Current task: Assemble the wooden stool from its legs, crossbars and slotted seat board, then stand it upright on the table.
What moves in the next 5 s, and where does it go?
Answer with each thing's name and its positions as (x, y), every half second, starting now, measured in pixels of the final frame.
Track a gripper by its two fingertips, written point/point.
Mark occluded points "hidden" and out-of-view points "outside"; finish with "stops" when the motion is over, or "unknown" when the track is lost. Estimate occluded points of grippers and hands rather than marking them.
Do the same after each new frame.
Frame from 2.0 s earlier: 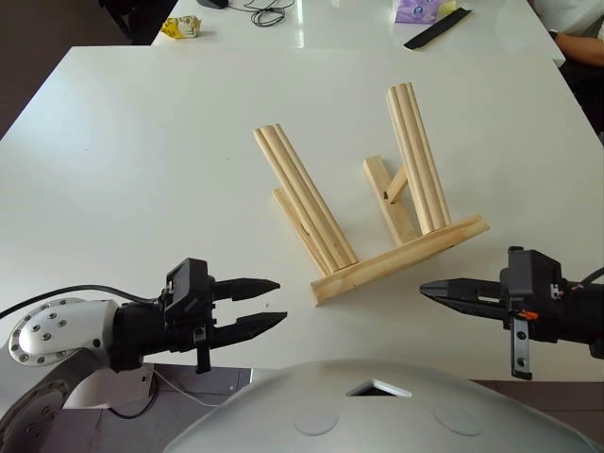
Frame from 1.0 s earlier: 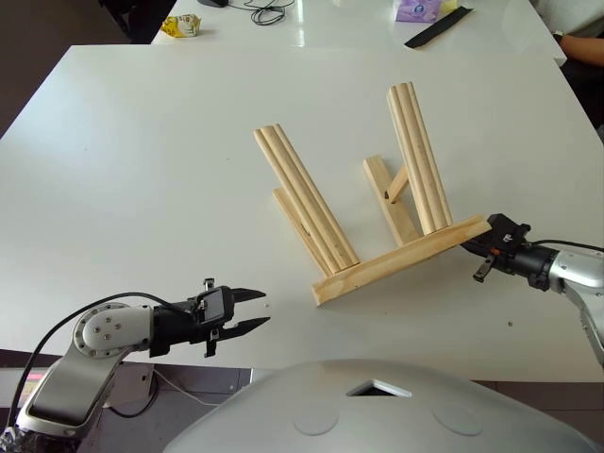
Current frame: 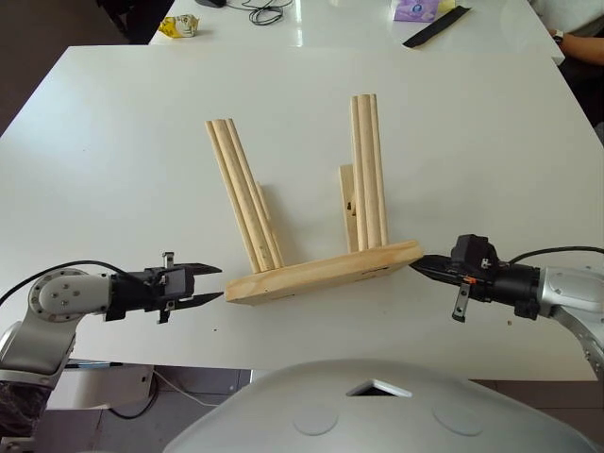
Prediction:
wooden stool: (311, 212) (311, 212) (312, 212) (315, 212) (315, 210) (316, 206) (319, 205) (324, 204) (329, 201) (328, 210) (328, 210)
left gripper: (223, 271)/(225, 293) (242, 280)/(246, 300) (256, 284)/(263, 306) (263, 281)/(274, 310) (257, 268)/(266, 297) (249, 256)/(248, 286) (245, 253)/(242, 282) (243, 269)/(244, 281) (248, 267)/(250, 277) (252, 269)/(261, 300) (260, 267)/(266, 309)
right gripper: (411, 260)/(409, 265) (430, 258)/(428, 264) (438, 253)/(436, 266) (428, 248)/(425, 272) (409, 245)/(402, 275) (395, 250)/(388, 282) (387, 263)/(383, 281) (389, 265)/(385, 280) (394, 263)/(390, 279) stops

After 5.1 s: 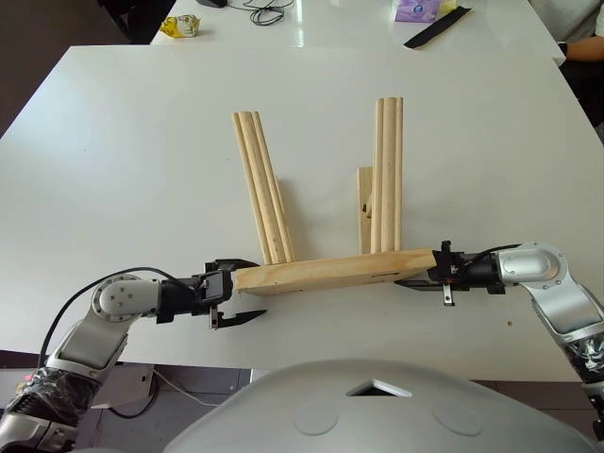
wooden stool: (328, 210) (328, 210) (328, 206) (332, 201) (336, 188) (330, 147) (273, 135) (292, 154) (310, 170) (325, 148) (332, 142)
left gripper: (261, 266)/(267, 310) (269, 280)/(273, 299) (269, 279)/(273, 293) (267, 280)/(273, 296) (262, 277)/(271, 295) (248, 258)/(255, 270) (236, 231)/(243, 236) (221, 234)/(227, 239) (230, 224)/(237, 228) (225, 172)/(235, 174) (225, 155)/(238, 166)
right gripper: (397, 266)/(394, 281) (397, 266)/(394, 281) (400, 266)/(397, 281) (428, 253)/(421, 268) (462, 229)/(453, 243) (501, 171)/(497, 187) (477, 207)/(488, 221) (482, 236)/(497, 252) (476, 245)/(491, 260) (450, 252)/(458, 266) (442, 232)/(438, 239)

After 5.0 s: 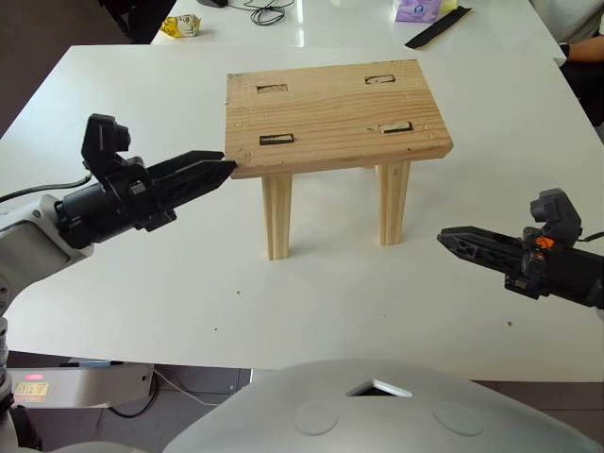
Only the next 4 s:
wooden stool: (332, 142) (282, 140) (309, 143) stops
left gripper: (225, 154)/(238, 165) (145, 117)/(167, 129) (192, 150)/(210, 165) (178, 143)/(205, 156) (165, 157)/(199, 166) (181, 167)/(218, 172) (199, 153)/(233, 168) (201, 147)/(235, 164) (203, 145)/(236, 162)
right gripper: (442, 230)/(437, 237) (470, 203)/(460, 205) (467, 187)/(456, 188) (480, 185)/(469, 184) (500, 180)/(487, 177) (464, 168)/(449, 168) (449, 162)/(434, 162) (447, 156)/(433, 157) (443, 151)/(428, 153)

